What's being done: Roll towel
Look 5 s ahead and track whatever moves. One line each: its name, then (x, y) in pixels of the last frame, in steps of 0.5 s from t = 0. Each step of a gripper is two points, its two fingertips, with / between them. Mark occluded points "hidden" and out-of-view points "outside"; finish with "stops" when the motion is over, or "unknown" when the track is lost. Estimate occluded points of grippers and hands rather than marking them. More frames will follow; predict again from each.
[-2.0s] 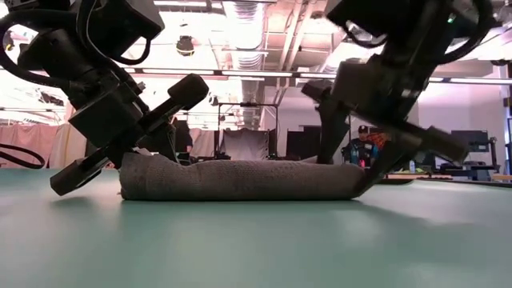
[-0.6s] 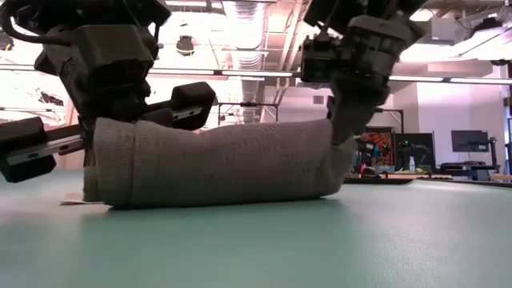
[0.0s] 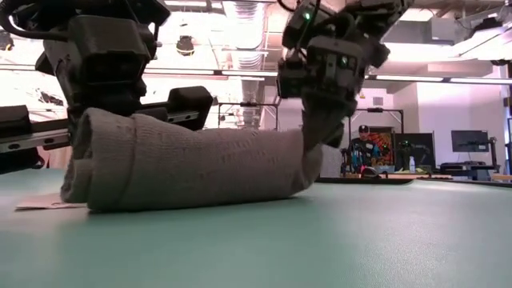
rolled gray towel: (187, 164) (149, 162) (137, 162) (137, 146) (133, 149) (119, 161) (121, 171) (138, 175) (142, 176) (158, 177) (179, 179)
left gripper: (90, 184)/(152, 176) (75, 184)/(144, 178) (75, 184)/(143, 178) (62, 139)/(126, 133) (90, 46)/(139, 46) outside (101, 170)/(154, 179) (92, 170)/(141, 183) (90, 170)/(136, 184) (105, 170)/(135, 179) (124, 171)/(135, 174)
right gripper: (303, 150)/(306, 154) (264, 162)/(269, 164) (242, 165)/(247, 167) (238, 166)/(243, 168) (237, 166)/(243, 168) (237, 166)/(242, 168) (237, 167)/(242, 169) (292, 159)/(296, 160) (238, 111)/(242, 113) (232, 128)/(237, 131) (245, 164)/(251, 167)

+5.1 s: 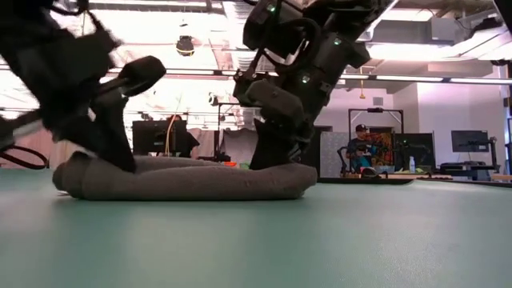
rolled gray towel: (184, 179) (187, 176) (189, 177) (199, 182) (215, 180) (220, 179) (244, 178) (247, 183) (247, 184) (247, 178) (246, 178)
left gripper: (130, 171)/(135, 172) (143, 150)/(149, 146) (148, 152)/(154, 149) (157, 172)/(165, 168) (165, 175)/(173, 170) (166, 174)/(174, 170) (194, 167)/(201, 162) (198, 171)/(206, 167) (198, 172)/(206, 168) outside outside
right gripper: (249, 174)/(254, 177) (252, 175)/(257, 178) (251, 175)/(257, 178) (259, 176)/(264, 179) (286, 134)/(290, 136) (278, 57)/(281, 60) (254, 102)/(256, 111) (250, 153)/(253, 159) (252, 153)/(255, 158) (272, 28)/(274, 37) outside

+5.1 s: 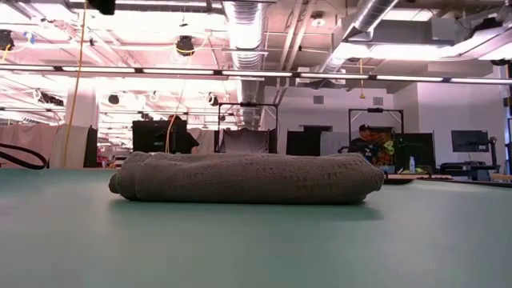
right gripper: outside (408, 19)/(410, 24) (408, 53)/(410, 58) (408, 58)/(410, 63) (408, 63)/(410, 69) (408, 69)/(410, 74) stops

